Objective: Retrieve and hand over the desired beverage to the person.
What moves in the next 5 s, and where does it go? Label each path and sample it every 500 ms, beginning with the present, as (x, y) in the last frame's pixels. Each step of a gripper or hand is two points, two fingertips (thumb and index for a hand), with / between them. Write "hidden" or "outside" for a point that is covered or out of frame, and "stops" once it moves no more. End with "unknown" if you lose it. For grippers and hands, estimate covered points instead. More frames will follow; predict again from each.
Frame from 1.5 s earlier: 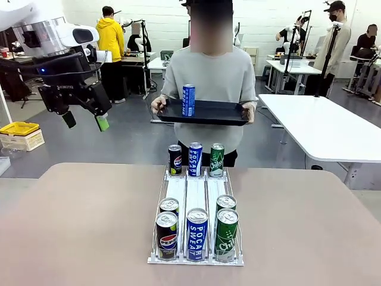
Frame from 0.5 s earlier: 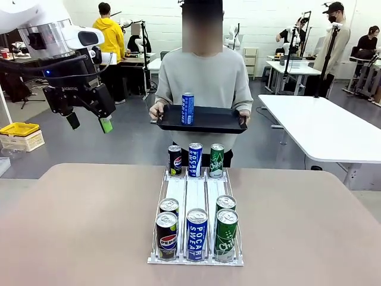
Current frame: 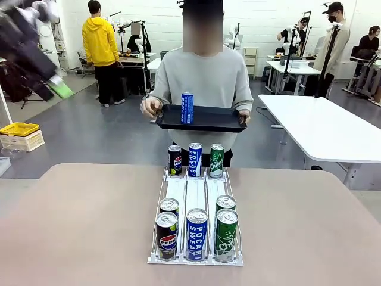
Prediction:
black Pepsi can: (175, 160) (175, 160) (175, 160) (175, 156) (175, 150) (175, 130) (174, 109) (175, 118) (176, 141) (176, 161) (176, 161)
hand on the left: (160, 108)/(154, 116) (164, 125)/(168, 130) (168, 143)/(182, 144) (169, 143)/(184, 143) (169, 138)/(183, 139) (167, 117)/(184, 118) (166, 95)/(184, 95) (167, 105)/(184, 105) (169, 128)/(185, 129) (170, 148)/(184, 150) (160, 133)/(175, 125)
robot's left gripper: (73, 102)/(57, 104) (21, 79)/(18, 88) (23, 84)/(18, 90) stops

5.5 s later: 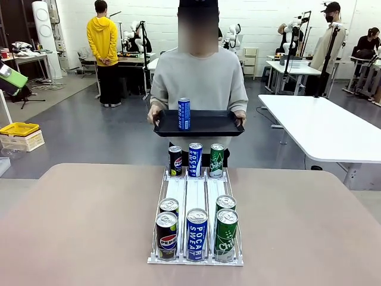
robot's left gripper: (23, 84)/(17, 91) (23, 84)/(17, 91) (30, 89)/(23, 94) (128, 155)/(105, 142) (175, 179)/(140, 173) (181, 177)/(146, 173) (181, 181)/(146, 177) (184, 215)/(148, 210) (183, 212)/(147, 214) (178, 221)/(143, 218) (178, 223)/(145, 220)

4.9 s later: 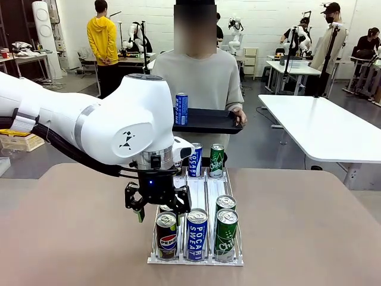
blue Pocari Sweat can: (181, 109) (181, 108) (181, 108) (181, 108) (181, 108) (181, 108) (181, 108) (180, 107) (180, 106) (179, 104) (178, 101)
black Pepsi can: (167, 236) (167, 236) (167, 236) (167, 236) (166, 236) (166, 235) (166, 235) (165, 229) (158, 176) (162, 162) (166, 148)
black Pepsi can: (169, 220) (169, 220) (169, 220) (169, 220) (169, 220) (169, 220) (169, 220) (169, 222) (168, 236) stops
robot's left gripper: (178, 223)/(144, 219) (181, 225)/(147, 221) (181, 225)/(147, 222) (179, 223)/(146, 220) (179, 226)/(149, 223) (177, 226)/(155, 225) (176, 226)/(156, 225) (176, 221)/(155, 221) (172, 168)/(147, 167) (175, 128)/(150, 127) (179, 130)/(156, 130)

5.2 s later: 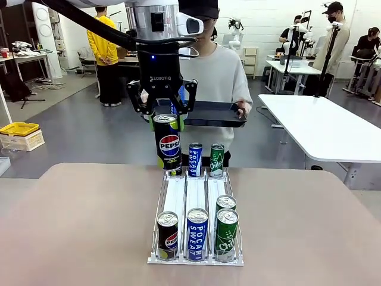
black serving tray: (194, 113) (192, 127) (192, 143) (192, 148) (190, 148) (188, 147) (186, 147) (186, 146) (186, 148) (186, 147) (186, 145)
blue Pocari Sweat can: (177, 100) (173, 114) (170, 130) (170, 136) (168, 136) (167, 135) stops
black Pepsi can: (168, 142) (168, 142) (168, 142) (169, 142) (180, 139) (192, 135) (205, 131) (204, 138) (204, 143) (204, 142) (203, 139)
hand on the left: (149, 101)/(146, 113) (139, 114)/(138, 125) (138, 125)/(137, 140) (138, 128)/(136, 144) (136, 129)/(135, 145) (134, 129)/(133, 145) (131, 130)/(130, 145) stops
hand on the right: (238, 105)/(241, 115) (244, 114)/(248, 128) (247, 127)/(251, 145) (246, 132)/(251, 151) (243, 132)/(250, 151) (241, 131)/(247, 149) (239, 130)/(245, 148) (238, 130)/(245, 147) (237, 133)/(245, 149) (236, 133)/(244, 149) (235, 130)/(243, 146)
robot's left gripper: (180, 130)/(156, 130) (180, 129)/(156, 129) (180, 129)/(156, 129) (180, 130)/(156, 130) (193, 111)/(172, 107) (213, 115)/(195, 112) (215, 123)/(198, 120) (216, 131)/(196, 128) (219, 127)/(193, 124) (220, 126)/(192, 122) (222, 110)/(192, 106)

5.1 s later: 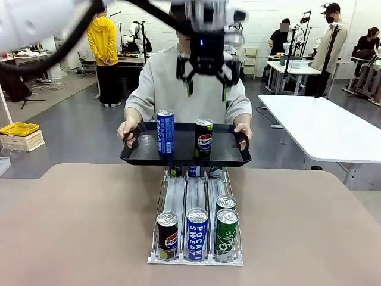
black serving tray: (186, 144) (189, 133) (201, 121) (216, 111) (244, 111) (268, 111) (288, 113) (303, 118) (315, 124) (325, 129) (329, 132)
blue Pocari Sweat can: (166, 133) (170, 120) (184, 109) (203, 101) (242, 103) (272, 105) (296, 106) (313, 113) (325, 119) (336, 125) (340, 127)
black Pepsi can: (203, 139) (206, 126) (217, 113) (232, 103) (262, 103) (282, 103) (295, 104) (310, 109) (320, 114) (330, 120) (333, 122)
hand on the left: (130, 128)/(131, 142) (135, 117)/(135, 130) (152, 108)/(150, 120) (174, 103)/(172, 113) (215, 110)/(214, 119) (257, 117)/(255, 124) (295, 123)/(291, 129) (314, 129)/(310, 136) (328, 135)/(326, 142) (340, 142)/(342, 149) (345, 145)/(349, 152)
hand on the right: (235, 130)/(242, 146) (238, 119)/(244, 134) (243, 108)/(250, 121) (249, 99)/(256, 109) (255, 98)/(262, 104) (262, 98)/(268, 103) (271, 100)/(276, 104) (283, 104)/(288, 108) (293, 108)/(297, 112) (302, 112)/(306, 117) (306, 114)/(310, 119)
robot's left gripper: (224, 99)/(192, 95) (180, 92)/(150, 83) (129, 138)/(102, 129) (129, 137)/(102, 129) (129, 137)/(102, 129) (128, 134)/(101, 127) (72, 91)/(66, 98) (26, 93)/(28, 102) (8, 88)/(12, 96) stops

